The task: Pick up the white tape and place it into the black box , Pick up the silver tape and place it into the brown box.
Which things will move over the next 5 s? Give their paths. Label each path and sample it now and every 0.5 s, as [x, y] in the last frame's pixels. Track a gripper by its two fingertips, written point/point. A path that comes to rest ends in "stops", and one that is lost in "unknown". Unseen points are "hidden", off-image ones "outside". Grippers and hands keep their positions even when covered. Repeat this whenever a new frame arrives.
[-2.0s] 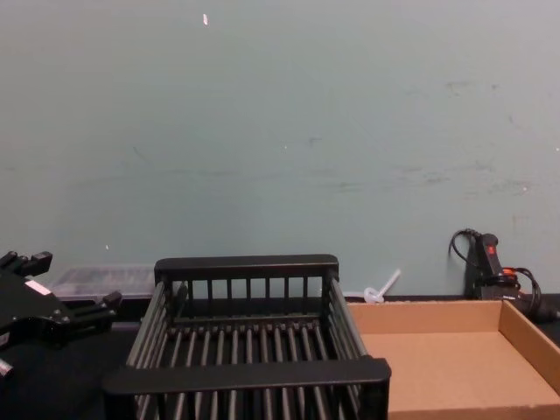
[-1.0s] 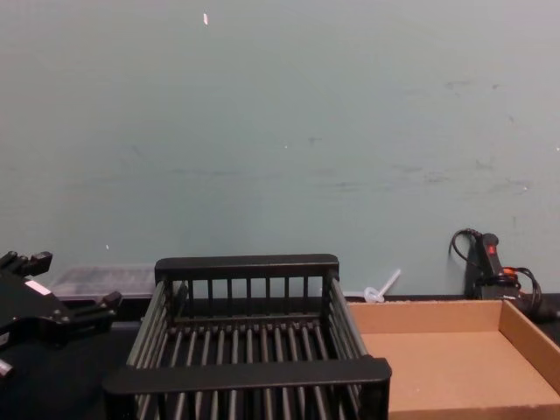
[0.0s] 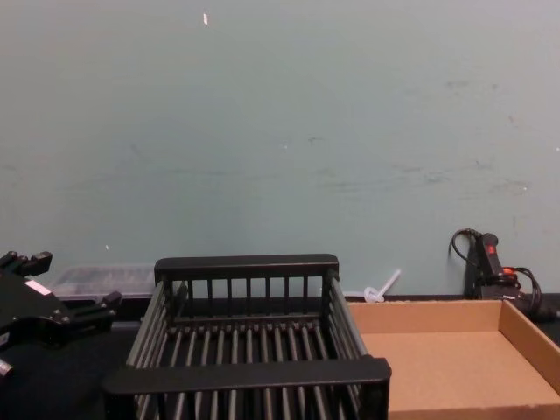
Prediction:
silver tape roll: hidden hidden hidden [541, 405] [515, 334] [484, 305] [472, 329] [465, 363] [464, 369] stops
right gripper: outside outside outside [542, 382]/[553, 367] [518, 313]/[529, 301] [488, 287]/[499, 278] [474, 296]/[490, 283] [465, 310]/[485, 291] [454, 316]/[491, 291] [449, 318]/[496, 290] [449, 317]/[500, 288]

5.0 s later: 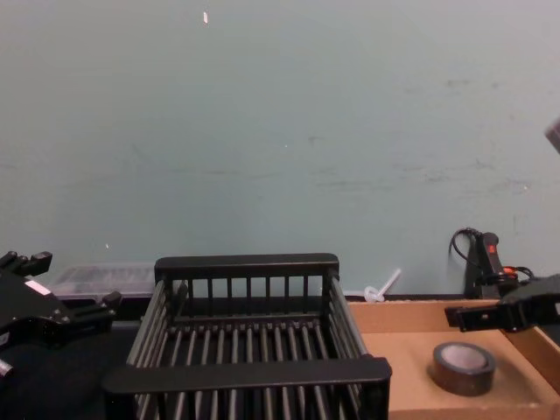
right gripper: [449, 317]/[500, 288] [464, 319]/[513, 287] [482, 381]/[523, 330] outside outside outside outside outside outside outside outside

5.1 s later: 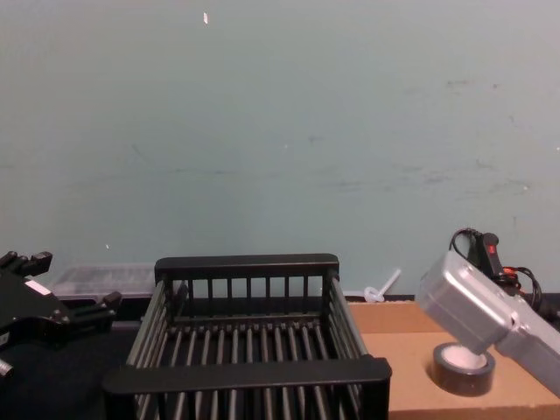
white tape roll: hidden hidden hidden hidden [349, 363] [329, 327] [304, 281] [283, 296] [283, 315] [285, 356] [286, 373]
right gripper: outside outside outside outside [352, 321]/[361, 309] [337, 294]/[345, 284] [318, 259]/[326, 252] [298, 274]/[306, 267] [297, 276]/[308, 266] [286, 283]/[315, 262] [300, 274]/[340, 248]

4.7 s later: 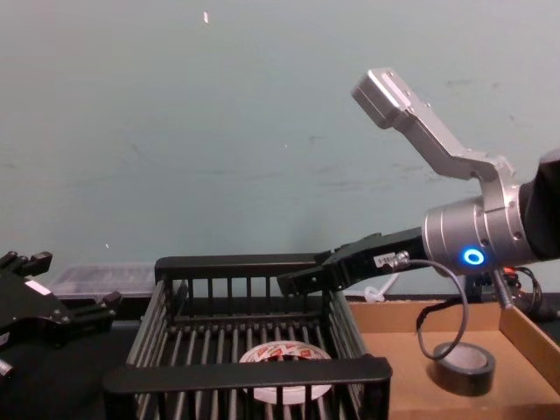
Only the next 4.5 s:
right gripper: [282, 285]/[318, 261] [312, 266]/[354, 240] [343, 246]/[390, 218] [388, 250]/[442, 220] [447, 288]/[507, 256] [465, 316]/[526, 285] stops

